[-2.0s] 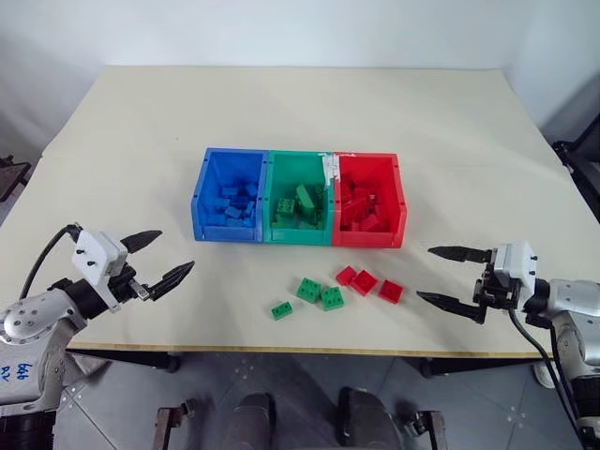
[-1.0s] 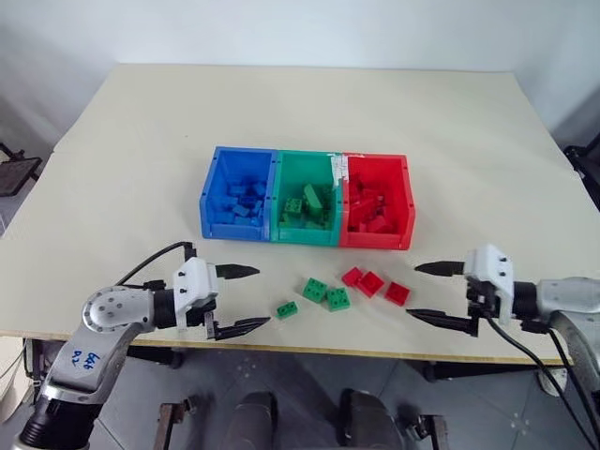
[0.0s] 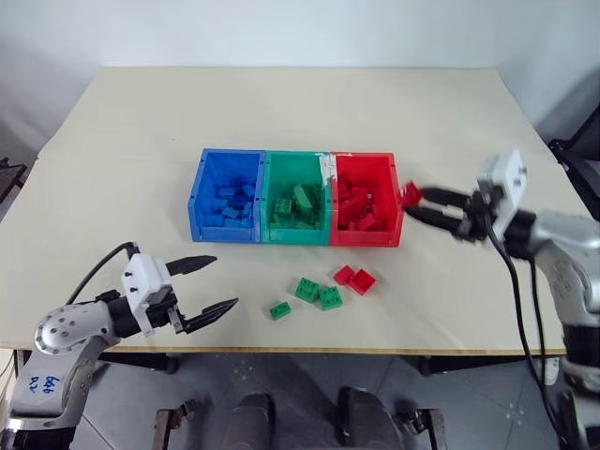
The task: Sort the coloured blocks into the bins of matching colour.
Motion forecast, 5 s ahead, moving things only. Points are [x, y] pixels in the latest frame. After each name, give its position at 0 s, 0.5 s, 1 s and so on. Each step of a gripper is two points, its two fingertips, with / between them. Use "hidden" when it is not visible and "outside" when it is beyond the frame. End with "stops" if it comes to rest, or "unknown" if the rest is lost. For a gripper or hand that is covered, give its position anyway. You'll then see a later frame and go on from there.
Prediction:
red square block: [410, 195] [364, 193] [354, 192] [361, 192] [366, 193] [358, 192] [361, 194] [358, 194] [357, 193] [355, 193] [352, 193]
red square block: [362, 281] [367, 283] [360, 281] [365, 282] [370, 281] [382, 187] [374, 178] [364, 183] [362, 183] [360, 183] [356, 183]
small red block: [344, 276] [349, 277] [342, 275] [347, 276] [349, 276] [343, 276] [346, 276] [344, 275] [343, 275] [342, 278] [362, 238]
left gripper: [217, 258]/[239, 299] [212, 259]/[235, 299] [268, 252]/[281, 296] [227, 262]/[245, 304] [227, 267]/[246, 309] [218, 258]/[241, 297] [231, 259]/[252, 298] [246, 260]/[263, 303] [234, 264]/[251, 307] [221, 269]/[243, 311] [226, 257]/[247, 300]
right gripper: [415, 191]/[402, 207] [397, 155]/[370, 184] [460, 250]/[442, 288] [384, 261]/[371, 297] [370, 269]/[359, 289] [384, 178]/[360, 191] [399, 189]/[380, 218] [403, 233]/[396, 273] [363, 252]/[371, 293] [334, 270]/[344, 296] [366, 230]/[360, 247]

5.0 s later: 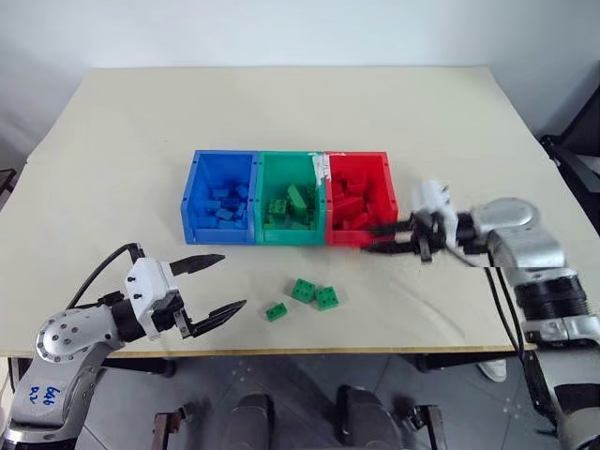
small red block: [362, 238] [359, 190] [357, 191] [359, 192] [363, 192] [361, 192] [356, 192] [357, 192] [361, 192] stops
green square block: [326, 298] [330, 300] [328, 299] [329, 299] [333, 295] [332, 283] [310, 231] [291, 208] [282, 195] stops
left gripper: [226, 257]/[247, 300] [210, 256]/[235, 297] [245, 252]/[264, 296] [239, 257]/[257, 299] [212, 268]/[233, 309] [214, 271]/[235, 312] [222, 268]/[246, 307] [241, 266]/[263, 304] [271, 269]/[292, 300] [296, 275]/[317, 298] [299, 277]/[315, 294]
right gripper: [366, 230]/[360, 247] [365, 166]/[349, 193] [419, 229]/[410, 267] [392, 267]/[392, 311] [337, 277]/[340, 316] [335, 272]/[331, 294] [353, 238]/[348, 269] [380, 240]/[375, 281] [399, 243]/[391, 289] [399, 249]/[389, 295] [396, 248]/[385, 294]

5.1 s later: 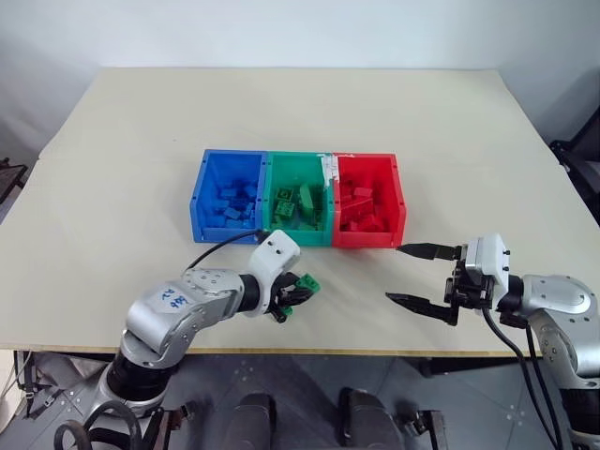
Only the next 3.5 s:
green square block: [307, 286] [292, 214] [292, 218] stops
small green block: [282, 312] [285, 311] [281, 312] [279, 313] [280, 313] [283, 312] [282, 260] [288, 214]
left gripper: [299, 278]/[313, 292] [281, 200]/[297, 217] [273, 180]/[293, 203] [202, 232]/[225, 269] [245, 260]/[265, 298] [279, 287]/[293, 320] [275, 252]/[286, 267] [286, 189]/[301, 206]
right gripper: [396, 247]/[384, 293] [412, 216]/[388, 258] [420, 209]/[392, 248] [382, 230]/[370, 276] [391, 255]/[385, 303] [398, 275]/[396, 325] [402, 256]/[388, 302] [414, 234]/[386, 272]

